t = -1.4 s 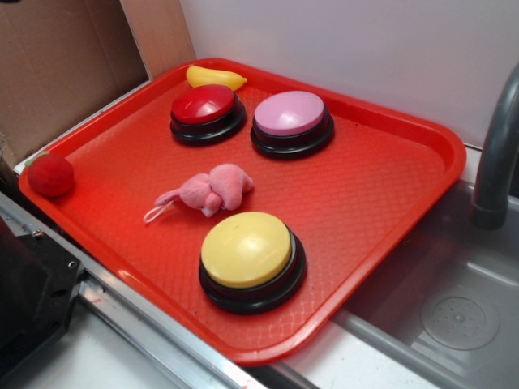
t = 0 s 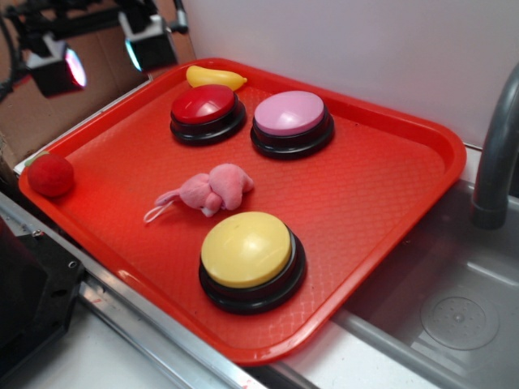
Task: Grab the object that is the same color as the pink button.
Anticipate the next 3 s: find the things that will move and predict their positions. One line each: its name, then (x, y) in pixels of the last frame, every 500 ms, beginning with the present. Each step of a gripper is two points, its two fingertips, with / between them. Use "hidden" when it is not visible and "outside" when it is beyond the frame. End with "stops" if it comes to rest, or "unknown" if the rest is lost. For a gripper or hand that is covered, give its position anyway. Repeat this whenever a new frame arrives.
pink plush bunny: (211, 190) (211, 190) (210, 191) (212, 191) (212, 185) (196, 155) (169, 105)
robot's right gripper: (88, 96)/(162, 75) (164, 154)/(228, 128) (193, 197)/(257, 177) (207, 208)/(268, 193) (212, 207)/(262, 196) (193, 165)/(239, 163) (142, 78)/(183, 83)

